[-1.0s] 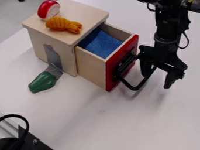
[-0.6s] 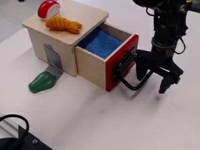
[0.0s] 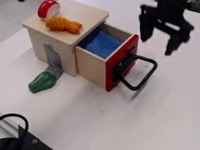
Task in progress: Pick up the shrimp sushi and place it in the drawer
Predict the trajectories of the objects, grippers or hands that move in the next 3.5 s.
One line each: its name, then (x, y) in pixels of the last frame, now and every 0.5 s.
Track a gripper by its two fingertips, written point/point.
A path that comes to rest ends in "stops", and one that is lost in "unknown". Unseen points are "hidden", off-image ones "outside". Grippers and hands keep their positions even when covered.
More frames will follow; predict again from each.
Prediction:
orange shrimp sushi: (63, 25) (63, 25) (63, 25) (60, 25) (61, 28) (84, 36) (112, 41) (113, 37)
black robot gripper: (145, 40)/(168, 54) (107, 10)/(126, 22) (75, 8)/(89, 18) (59, 19)/(68, 29) (67, 27)/(74, 34) (88, 33)/(97, 39) (112, 39)/(122, 44) (112, 34)/(122, 39)

